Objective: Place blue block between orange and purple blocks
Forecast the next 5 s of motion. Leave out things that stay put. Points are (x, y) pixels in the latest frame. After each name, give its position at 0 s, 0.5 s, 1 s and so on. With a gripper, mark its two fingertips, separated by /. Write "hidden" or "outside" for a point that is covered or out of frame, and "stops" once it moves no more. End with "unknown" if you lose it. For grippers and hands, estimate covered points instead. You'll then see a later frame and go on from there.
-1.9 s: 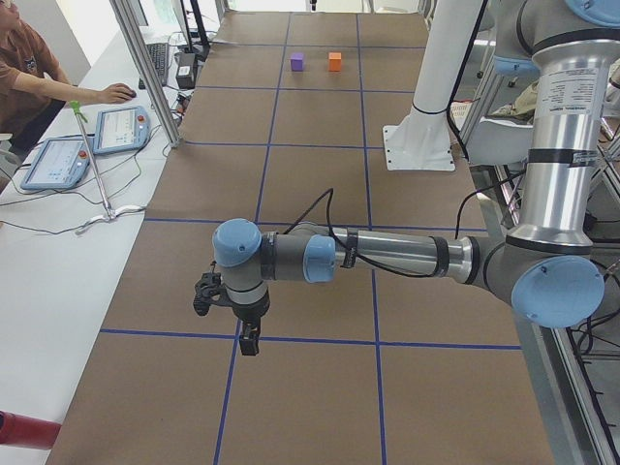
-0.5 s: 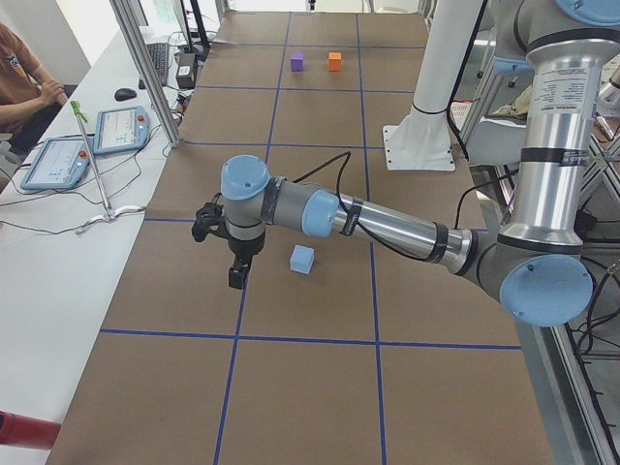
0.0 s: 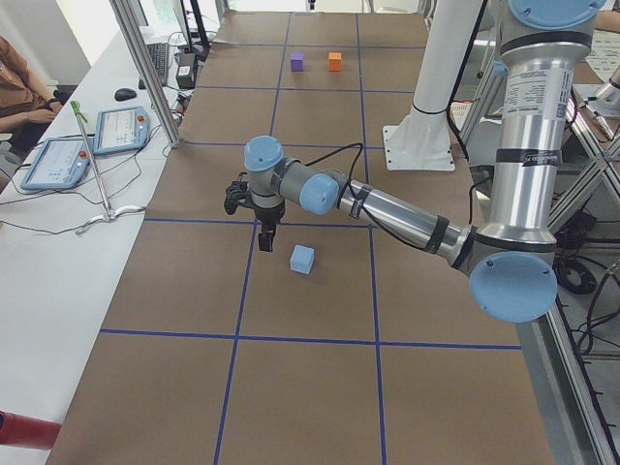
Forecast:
light blue block: (302, 260) (302, 260) (302, 260) (302, 260) (302, 260) (299, 235) (292, 183) (287, 149) (287, 142) (286, 135) (286, 137)
robot's left gripper: (269, 251)/(276, 224) (289, 255)/(295, 231) (297, 264)/(303, 242) (297, 271)/(304, 249) (297, 271)/(303, 251) (303, 255)/(307, 241) (292, 198)/(294, 185) (289, 141)/(288, 131) (287, 133)/(285, 124) (285, 136)/(285, 127) (284, 139)/(285, 130)

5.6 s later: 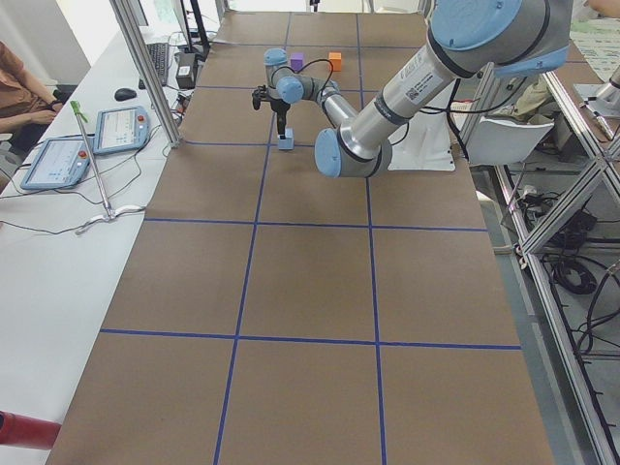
robot's left gripper: (282, 138)/(283, 124) (268, 133)/(269, 116) (258, 159)/(262, 141) (248, 185)/(254, 165) (234, 211)/(243, 189) (221, 242)/(235, 219) (218, 257)/(233, 233) (218, 259)/(233, 234) stops
robot's right gripper: (316, 13)/(313, 7) (303, 13)/(301, 8) (281, 14)/(281, 9) (277, 36)/(279, 29) (284, 70)/(287, 61) (275, 105)/(279, 94) (279, 128)/(281, 116) (284, 140)/(285, 127) stops

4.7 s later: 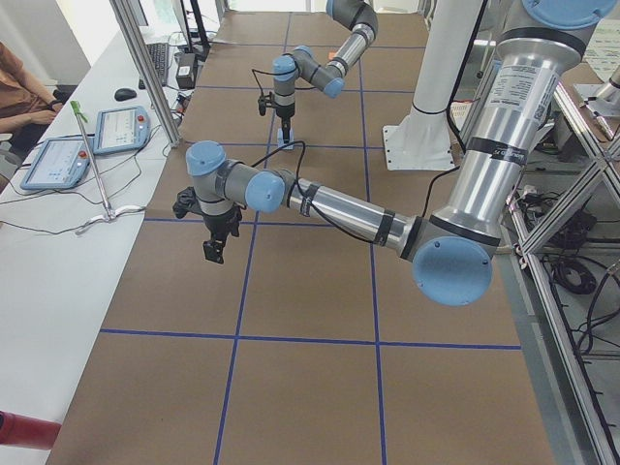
light blue block: (286, 139) (284, 138) (283, 136) (286, 107) (290, 79) (295, 62) (299, 52) (302, 51) (306, 51) stops
robot's right gripper: (287, 144)/(287, 129) (288, 144)/(288, 132) (286, 141)/(286, 132) (285, 113)/(286, 105) (292, 78)/(293, 70) (298, 59)/(298, 51) (304, 52)/(303, 44) (309, 52)/(308, 44) (312, 53)/(311, 46) stops

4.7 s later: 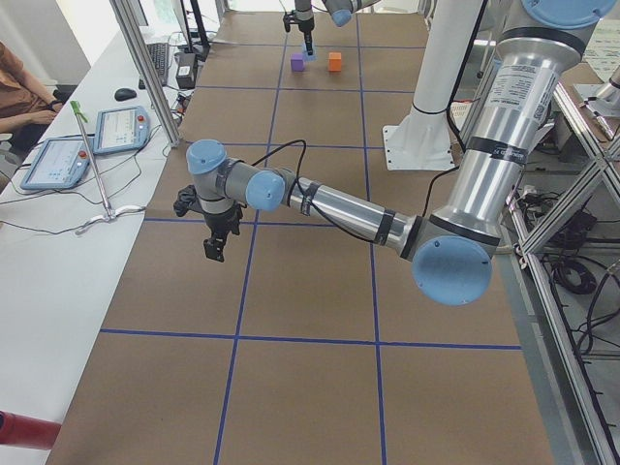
light blue block: (309, 52) (310, 55) (311, 57) (313, 60) stops
robot's left gripper: (221, 260)/(236, 235) (220, 258)/(235, 234) (220, 257)/(235, 233) (220, 257)/(235, 233) (220, 256)/(235, 232) (220, 255)/(235, 231) (220, 255)/(235, 231) (220, 254)/(235, 230) (220, 254)/(235, 230) (217, 267)/(235, 242) (220, 307)/(237, 276)
robot's right gripper: (312, 56)/(311, 48) (313, 57)/(313, 49) (315, 60)/(314, 53) (316, 63)/(316, 55) (316, 65)/(315, 57) (315, 67)/(314, 60) (316, 67)/(315, 58) (316, 63)/(315, 52) (310, 49)/(310, 39) (303, 30)/(305, 22) (305, 19)/(308, 13)

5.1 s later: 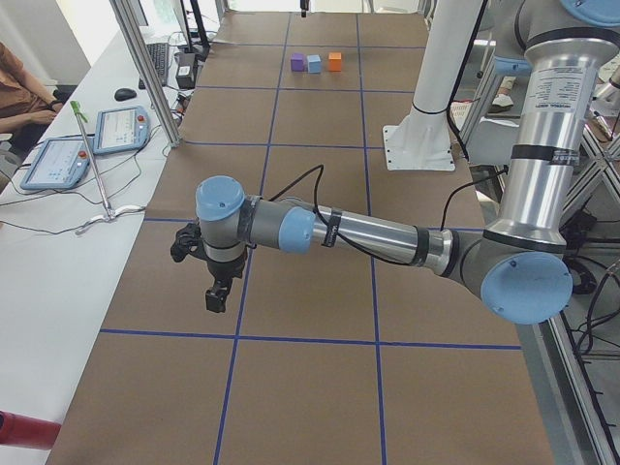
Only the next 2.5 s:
robot's left gripper: (222, 312)/(239, 281) (246, 345)/(258, 311) (252, 348)/(263, 314) stops
robot's right gripper: (306, 19)/(309, 13) (315, 15)/(318, 8) (319, 14)/(321, 8) (319, 6)/(321, 0) stops

